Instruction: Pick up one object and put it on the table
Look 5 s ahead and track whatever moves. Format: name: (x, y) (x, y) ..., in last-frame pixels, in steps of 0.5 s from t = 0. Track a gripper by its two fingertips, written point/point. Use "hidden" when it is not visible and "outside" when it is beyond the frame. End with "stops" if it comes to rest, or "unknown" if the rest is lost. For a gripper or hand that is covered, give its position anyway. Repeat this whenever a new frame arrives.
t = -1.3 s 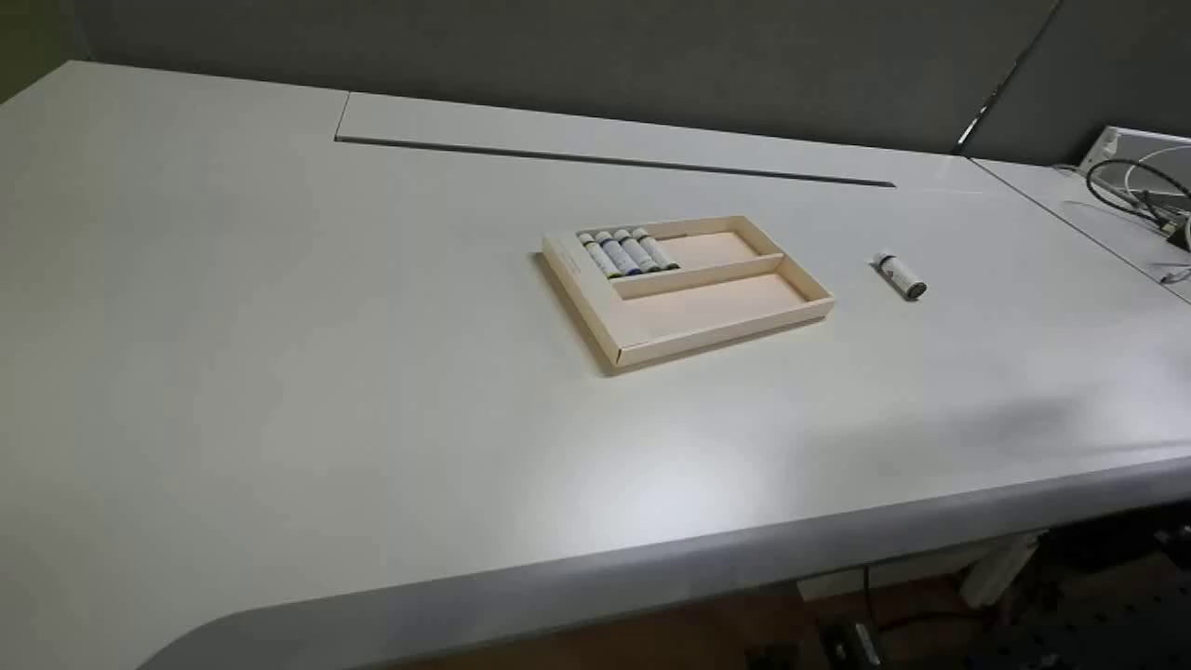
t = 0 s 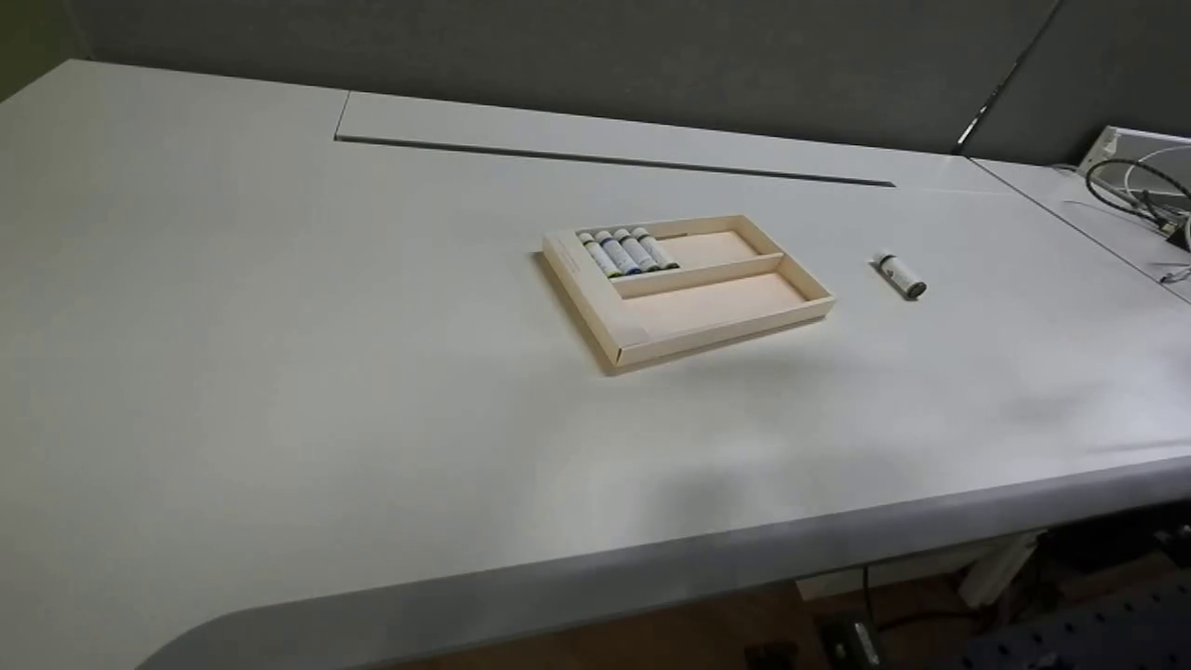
black robot gripper: outside (754, 72)/(801, 66) (715, 167)/(767, 158) (716, 176)/(767, 167) (718, 227)/(765, 220) (685, 239)/(734, 232) (667, 247)/(714, 240) (658, 254)/(705, 246) (662, 254)/(691, 254) (663, 253)/(695, 252) (657, 255)/(702, 248)

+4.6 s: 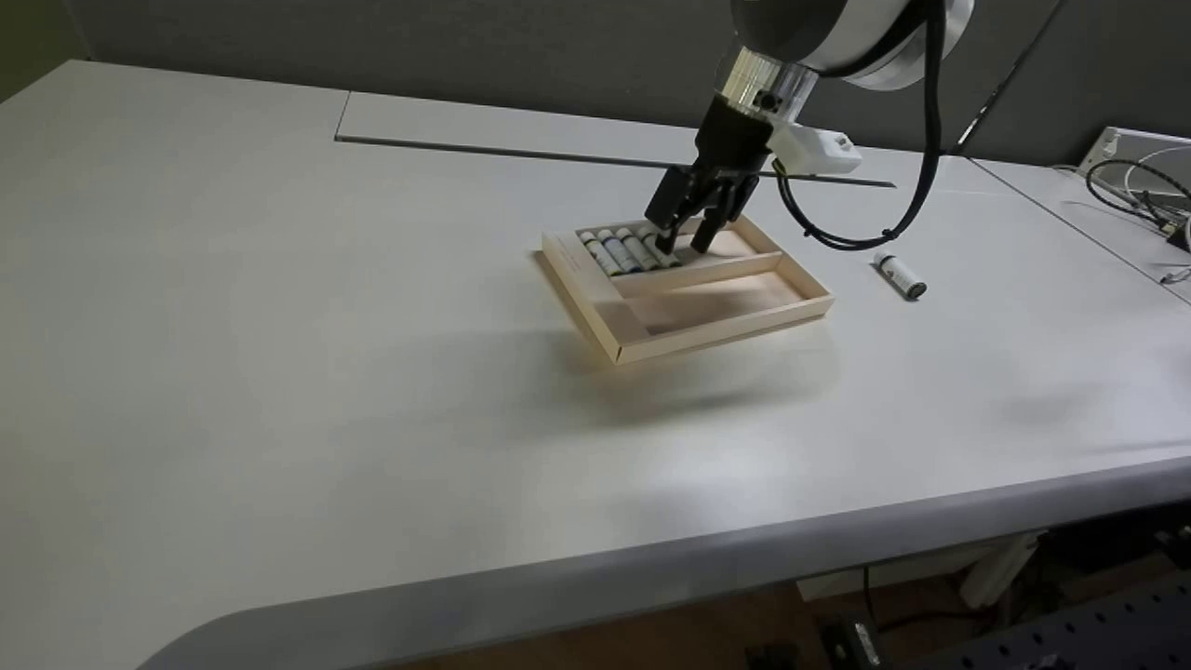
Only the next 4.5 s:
white paint tube with olive end: (657, 247) (655, 247) (666, 247) (675, 247) (693, 226) (762, 234) (839, 247) (909, 261) (901, 281) (899, 286)
black robot gripper: (663, 253)/(698, 251) (656, 255)/(703, 248) (655, 262)/(699, 252) (664, 259)/(686, 251) (679, 234)/(701, 225) (747, 241)/(770, 232) (822, 253)/(846, 245) (892, 266)/(917, 259) (884, 287)/(910, 279) (873, 278)/(906, 276)

